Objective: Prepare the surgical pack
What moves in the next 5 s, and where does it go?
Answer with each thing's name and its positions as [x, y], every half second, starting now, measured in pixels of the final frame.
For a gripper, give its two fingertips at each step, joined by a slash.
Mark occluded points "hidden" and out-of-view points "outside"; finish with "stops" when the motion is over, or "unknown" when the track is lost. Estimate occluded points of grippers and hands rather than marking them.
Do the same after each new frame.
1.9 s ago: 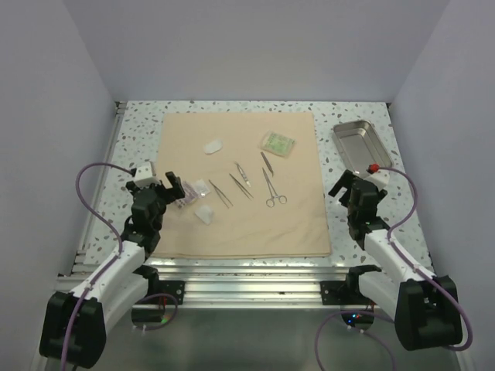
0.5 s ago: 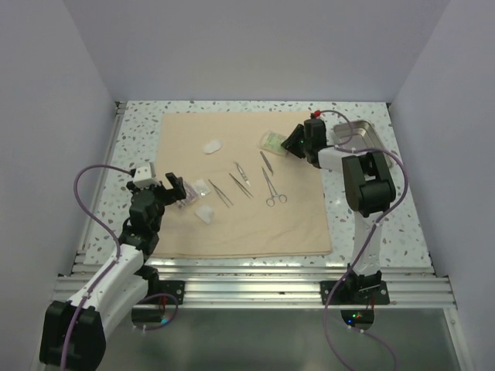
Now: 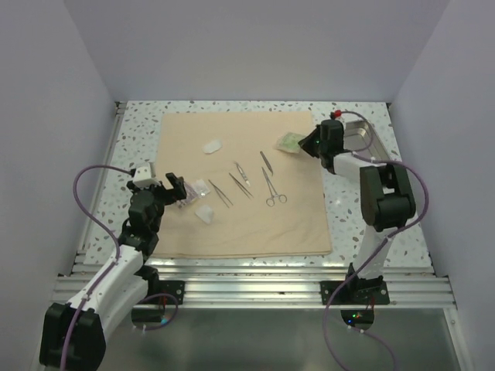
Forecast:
green printed packet: [292, 142] [348, 134] [349, 138] [350, 140] hidden [350, 142] stops
square white gauze pad: [204, 214] [204, 214] [204, 214] [204, 214] [204, 214] [204, 214] [204, 214] [232, 201] [283, 177] [334, 153] [348, 139]
robot's left gripper: [155, 182]/[181, 177] [154, 180]/[180, 175] [154, 181]/[179, 175] [153, 181]/[178, 175] [152, 181]/[177, 175] [146, 188]/[170, 178] [150, 186]/[175, 177] [150, 188]/[174, 179] [151, 189]/[175, 180] stops
robot's right gripper: [301, 142]/[301, 142] [355, 134]/[355, 134] [356, 143]/[356, 143] [357, 140]/[358, 142] [342, 129]/[354, 140] [256, 166]/[270, 165] [213, 210]/[226, 204] [214, 213]/[215, 213] [250, 168]/[250, 168] [347, 139]/[347, 139] [351, 132]/[351, 132]

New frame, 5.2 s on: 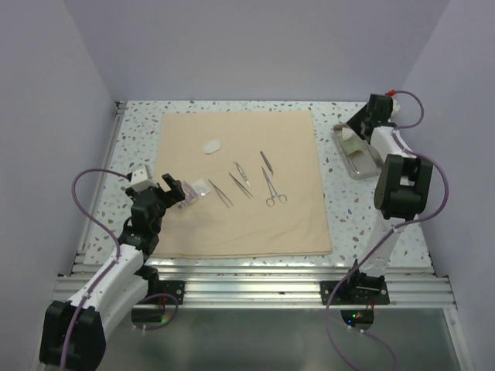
oblong white gauze pad: [212, 147] [212, 147] [212, 147] [212, 147] [212, 148] [226, 147] [324, 132] [349, 140] [351, 148] stops
purple printed packet: [184, 195] [184, 195] [184, 195] [184, 195] [184, 195] [184, 195] [184, 195] [184, 195] [186, 195] [191, 193] [207, 187]
robot's left gripper: [154, 190]/[178, 181] [155, 190]/[179, 182] [155, 189]/[179, 182] [156, 190]/[180, 182] [156, 190]/[181, 182] [157, 190]/[181, 183] [159, 194]/[183, 186] [157, 196]/[180, 185] [165, 199]/[177, 192] [179, 187]/[179, 187] [198, 181]/[198, 181]
robot's right gripper: [350, 124]/[356, 130] [294, 127]/[304, 131] [226, 143]/[237, 143] [218, 138]/[229, 139] [217, 142]/[219, 142] [235, 139]/[235, 139] [352, 115]/[352, 115] [356, 125]/[363, 134] [349, 131]/[358, 141] [261, 151]/[277, 154] [221, 178]/[233, 175]

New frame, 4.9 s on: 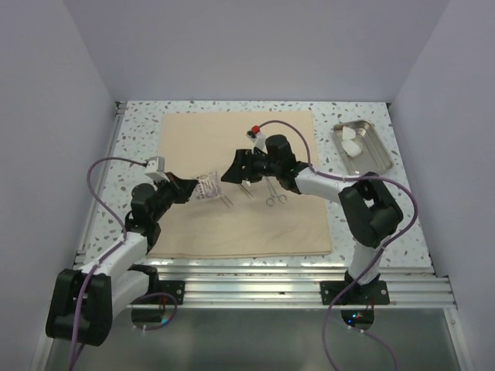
purple printed packet: [207, 186] [213, 190] [271, 169] [330, 148] [357, 141] [361, 155] hidden hidden hidden [364, 162] [364, 162]
small clear packet: hidden [201, 188] [201, 188] [201, 188] [201, 188] [201, 188] [201, 189] [203, 189] [209, 191] [214, 192] [219, 192]
robot's left gripper: [196, 180]/[196, 180] [201, 181]/[203, 181] [182, 178]/[201, 178] [176, 188]/[196, 183] [175, 185]/[196, 181] [180, 189]/[198, 184] [186, 190]/[202, 185] [195, 186]/[206, 181] [202, 184]/[202, 184] [209, 190]/[209, 190] [215, 182]/[215, 182]
robot's right gripper: [222, 178]/[235, 176] [213, 180]/[217, 179] [249, 156]/[249, 156] [359, 131]/[359, 132] [367, 133]/[370, 140] [360, 128]/[368, 139] [325, 141]/[335, 148] [318, 152]/[328, 158] [309, 154]/[319, 159] [252, 169]/[263, 169] [234, 181]/[242, 180]

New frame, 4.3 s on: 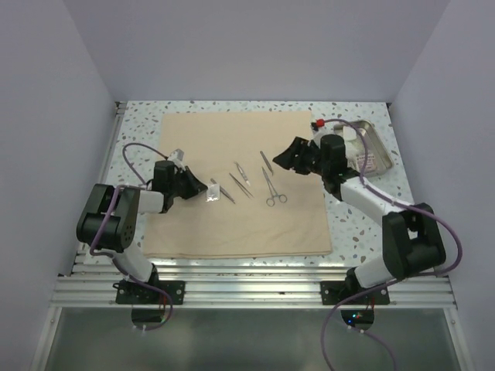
small clear packet: [213, 192] [217, 192] [221, 192] [228, 190] [257, 170] [314, 148] [359, 141] [363, 143] hidden [361, 153] [361, 153]
robot's left gripper: [206, 187]/[206, 187] [213, 183]/[213, 183] [217, 181]/[217, 181] [218, 182]/[218, 182] [212, 183]/[220, 182] [202, 180]/[213, 179] [201, 181]/[212, 179] [200, 181]/[212, 180] [198, 184]/[211, 183] [201, 174]/[216, 172] [204, 177]/[220, 175]
robot's right gripper: [274, 160]/[285, 162] [239, 178]/[248, 177] [229, 180]/[236, 179] [228, 179]/[229, 179] [234, 175]/[234, 175] [330, 139]/[330, 139] [373, 139]/[373, 139] [372, 126]/[376, 142] [324, 133]/[336, 141] [276, 161]/[290, 160] [269, 185]/[281, 181]

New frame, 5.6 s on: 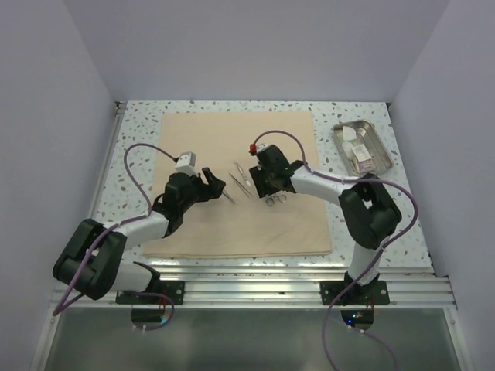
long steel tweezers: [224, 191] [224, 191] [222, 190] [246, 157] [301, 128] hidden [348, 155] [349, 156] stops
robot's left gripper: [208, 184]/[224, 182] [195, 182]/[210, 176] [186, 187]/[199, 179] [187, 187]/[200, 180] [189, 187]/[201, 180] [190, 187]/[203, 180] [191, 188]/[204, 181] [192, 188]/[205, 182] [196, 188]/[209, 182] [208, 188]/[221, 184] [210, 188]/[224, 185]
robot's right gripper: [259, 193]/[268, 188] [228, 199]/[236, 193] [228, 198]/[230, 196] [245, 174]/[245, 174] [329, 139]/[330, 139] [355, 140]/[355, 140] [350, 147]/[351, 147] [348, 147]/[355, 146] [326, 140]/[335, 139] [276, 162]/[288, 160] [264, 172]/[272, 170]

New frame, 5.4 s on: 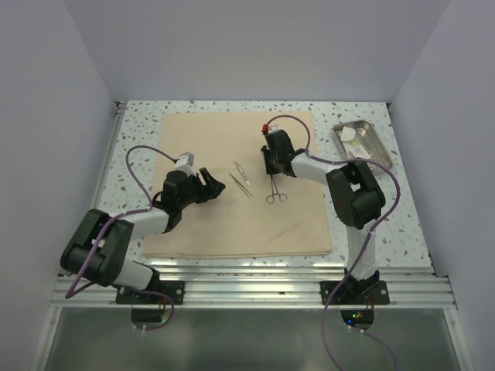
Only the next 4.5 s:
slim steel tweezers: [268, 163] [271, 165] [265, 167] [267, 167] [275, 168] [284, 159] [285, 158] hidden hidden hidden
steel ring-handled forceps: [275, 187] [280, 190] [278, 192] [279, 193] [281, 194] stops
robot's right gripper: [269, 168]/[271, 168] [275, 169]/[276, 169] [265, 173]/[273, 171] [266, 169]/[271, 168] [270, 169]/[271, 169] [286, 161]/[287, 161] [299, 155]/[300, 155] [358, 143]/[360, 143] [359, 143]/[361, 143] [350, 140]/[363, 140]

